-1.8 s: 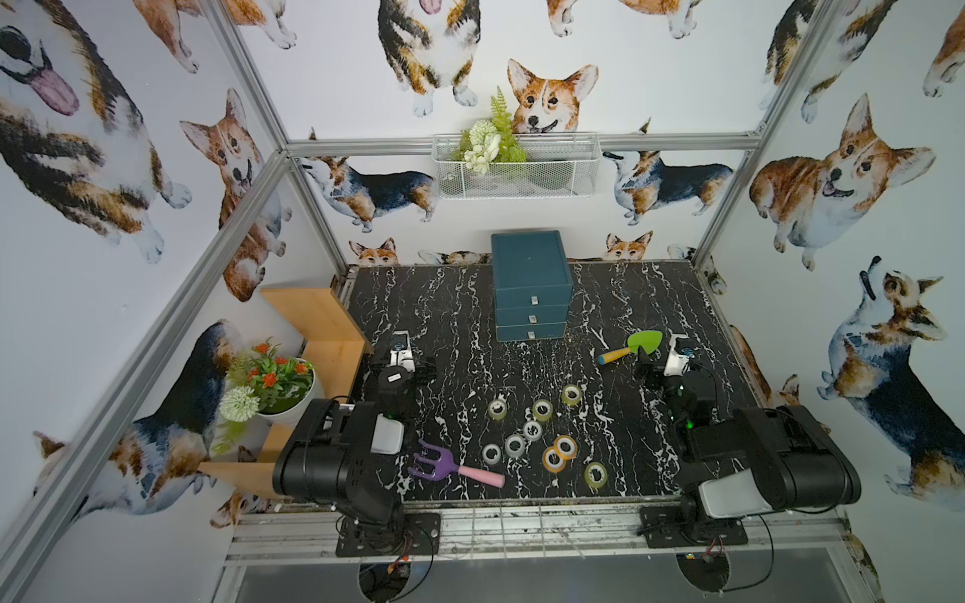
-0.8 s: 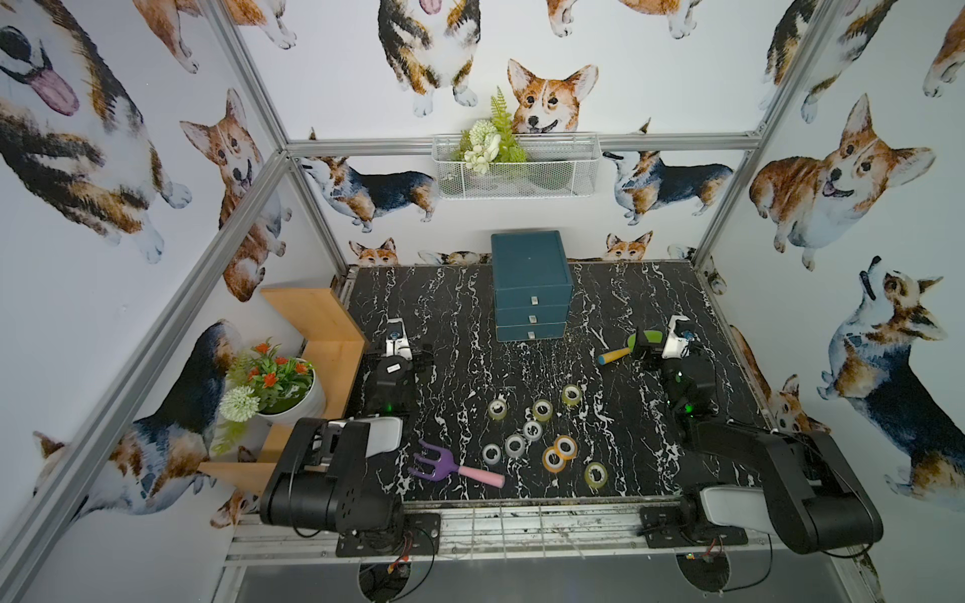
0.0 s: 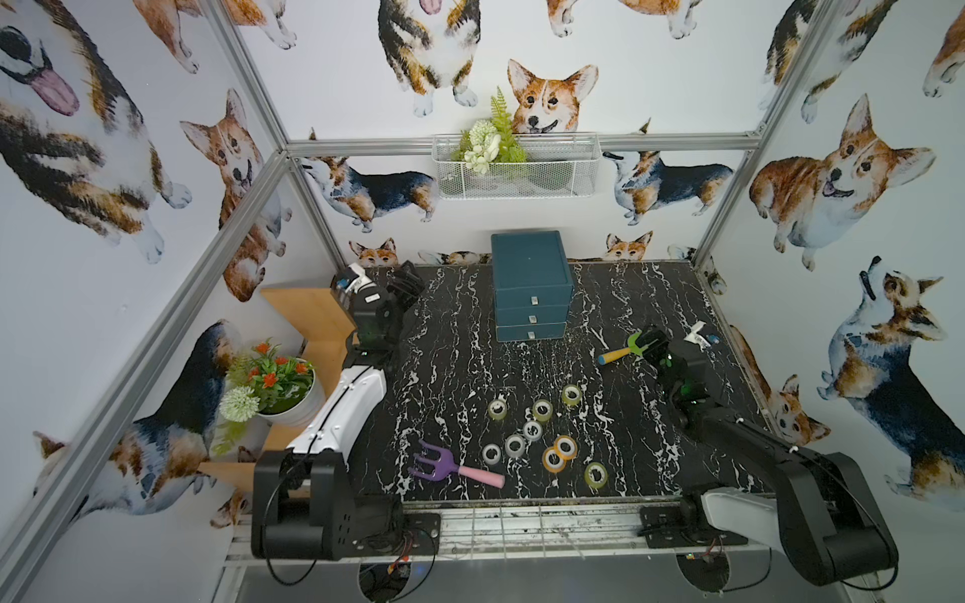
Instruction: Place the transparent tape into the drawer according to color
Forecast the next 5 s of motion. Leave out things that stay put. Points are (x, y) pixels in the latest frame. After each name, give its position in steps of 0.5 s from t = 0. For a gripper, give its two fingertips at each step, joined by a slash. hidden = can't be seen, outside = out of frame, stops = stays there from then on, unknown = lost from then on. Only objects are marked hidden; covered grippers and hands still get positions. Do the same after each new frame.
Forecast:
left gripper: (400, 267)/(419, 282) (461, 267)/(472, 281) (499, 278)/(502, 290) (502, 285)/(502, 297) stops
right gripper: (636, 344)/(656, 329) (584, 329)/(596, 314) (545, 320)/(553, 309) (536, 307)/(541, 298) (533, 304)/(538, 299) (532, 303)/(537, 300) (533, 306)/(538, 303) (535, 317)/(540, 314) (535, 323)/(540, 320) (536, 329)/(541, 326) (537, 336)/(542, 333)

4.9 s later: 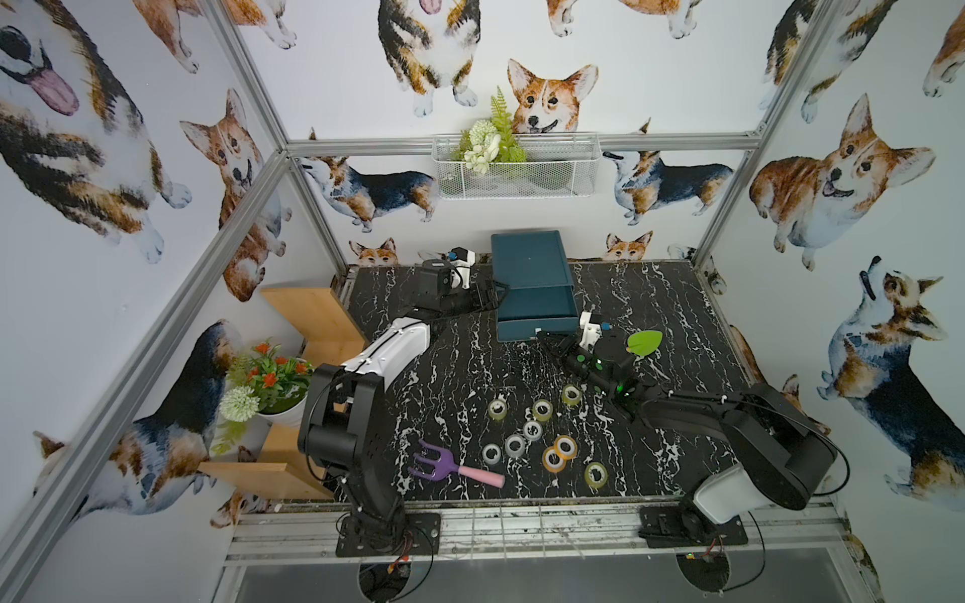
yellow-green tape roll: (596, 476) (596, 476) (596, 476) (596, 476) (596, 476) (596, 476) hidden hidden hidden (539, 312) (511, 304)
left gripper: (502, 286)/(502, 298) (502, 286)/(502, 298) (502, 286)/(502, 298) (493, 273)/(494, 291) (494, 288)/(495, 309) (498, 306)/(499, 329) (498, 308)/(499, 330) (498, 308)/(500, 330) (491, 304)/(492, 327) (479, 300)/(481, 322) (478, 298)/(480, 321)
right gripper: (537, 335)/(541, 332) (540, 341)/(544, 338) (538, 345)/(547, 338) (557, 376)/(564, 357) (574, 430)/(582, 410) (587, 476)/(596, 459) (588, 482)/(599, 469) (587, 473)/(597, 461) (566, 402)/(573, 388) (536, 322)/(540, 307) (508, 314)/(511, 299)

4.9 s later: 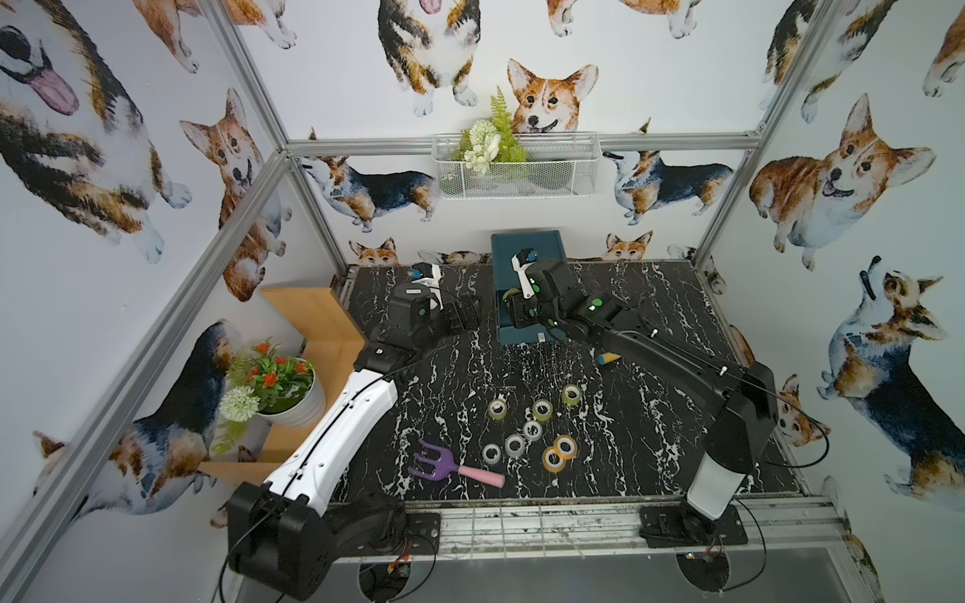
yellow-green tape roll: (498, 409) (498, 409) (498, 409) (498, 409) hidden hidden hidden hidden hidden (550, 317) (550, 317)
left gripper: (478, 298)/(480, 321) (480, 297)/(481, 320) (488, 314)/(489, 337) (508, 365)/(510, 390) (502, 383)/(509, 403) (496, 400)/(508, 415) (495, 405)/(506, 418) (497, 399)/(508, 412) (511, 358)/(519, 371) (553, 300)/(556, 317) (552, 295)/(553, 315)
right gripper: (508, 312)/(511, 297) (508, 321)/(511, 306) (515, 329)/(517, 305) (561, 354)/(564, 333) (570, 359)/(573, 337) (579, 364)/(582, 341) (577, 362)/(580, 340) (575, 362)/(578, 339) (583, 358)/(586, 335) (594, 359)/(599, 335) (581, 368)/(584, 345)

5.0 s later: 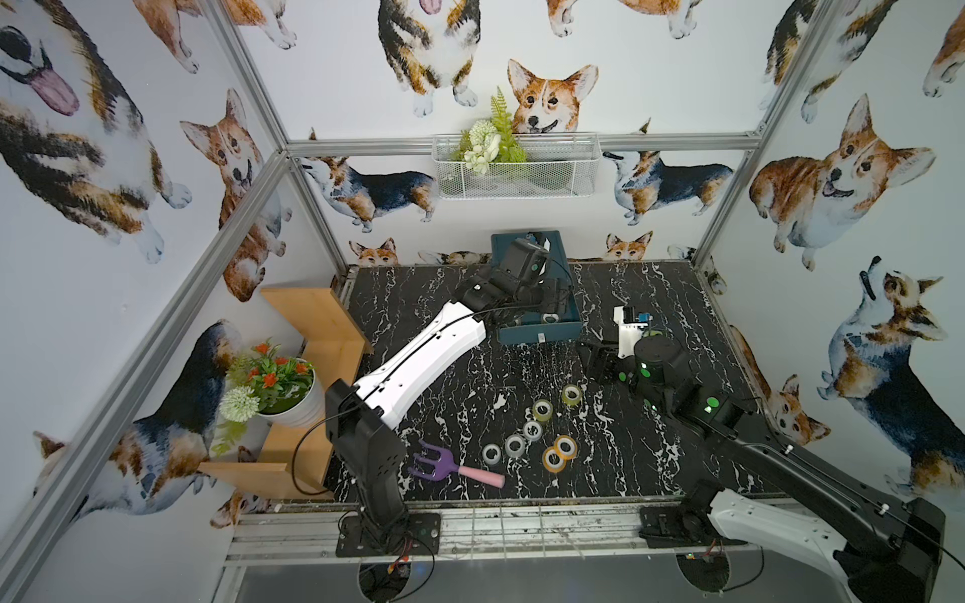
yellow-green tape roll: (571, 395) hidden hidden hidden (571, 395) hidden hidden hidden (561, 329) (528, 306) (529, 318)
left gripper: (552, 295)/(553, 315) (520, 324)/(519, 351) (513, 340)/(511, 366) (510, 344)/(508, 369) (510, 344)/(508, 369) (510, 346)/(508, 372) (510, 348)/(508, 374) (510, 348)/(508, 374) (510, 350)/(508, 375) (510, 351)/(508, 377) (519, 365)/(516, 390)
right gripper: (581, 368)/(584, 345) (568, 407)/(570, 384) (565, 402)/(576, 391) (568, 395)/(575, 382) (568, 392)/(577, 376) (566, 399)/(582, 391) (565, 402)/(578, 395) (568, 401)/(579, 392) (558, 338)/(562, 323) (526, 315)/(529, 300) (529, 318)/(529, 295)

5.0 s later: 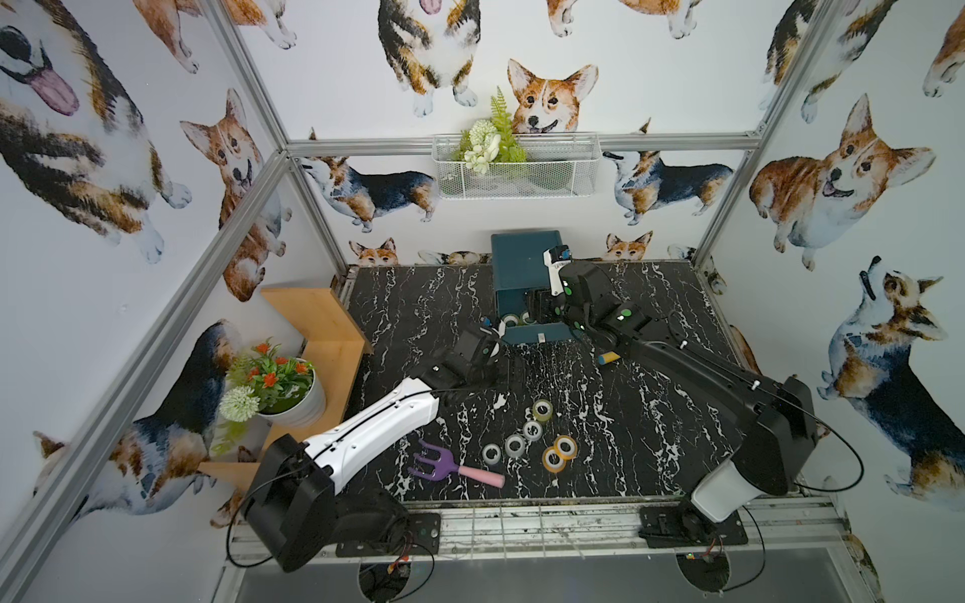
yellow-green tape roll: (543, 410) hidden hidden hidden hidden hidden hidden hidden hidden hidden (549, 320)
left gripper: (519, 365)/(516, 390) (530, 385)/(534, 406) (541, 406)/(552, 422) (538, 406)/(549, 419) (538, 406)/(549, 419) (539, 403)/(549, 415) (543, 382)/(550, 395) (552, 311)/(550, 326) (557, 306)/(554, 321) (560, 297)/(556, 319) (527, 276)/(524, 299)
right gripper: (529, 318)/(529, 295) (557, 336)/(559, 314) (585, 354)/(588, 332) (588, 354)/(591, 332) (590, 354)/(593, 332) (590, 354)/(593, 331) (591, 352)/(594, 329) (594, 350)/(597, 326) (593, 355)/(596, 331) (580, 358)/(583, 335) (551, 361)/(554, 343)

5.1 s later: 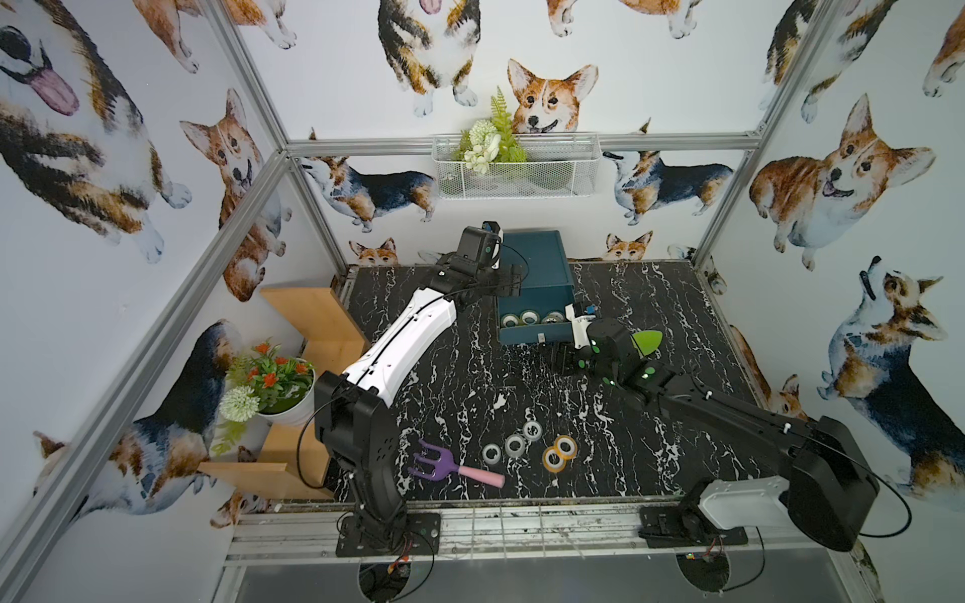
teal top drawer: (538, 315) (537, 310) (535, 301) stops
left gripper: (519, 271)/(516, 294) (514, 273)/(511, 294) (512, 273)/(509, 294) (511, 274)/(508, 295) (507, 285)/(504, 306) (502, 298)/(500, 320) (498, 309)/(496, 332) stops
right gripper: (544, 362)/(547, 345) (524, 339)/(527, 328) (516, 322)/(520, 312) (513, 315)/(517, 305) (515, 326)/(519, 315) (522, 327)/(527, 317) (529, 324)/(535, 315) (531, 320)/(535, 315) (534, 319)/(538, 314) (536, 328)/(541, 324) (540, 341)/(544, 336)

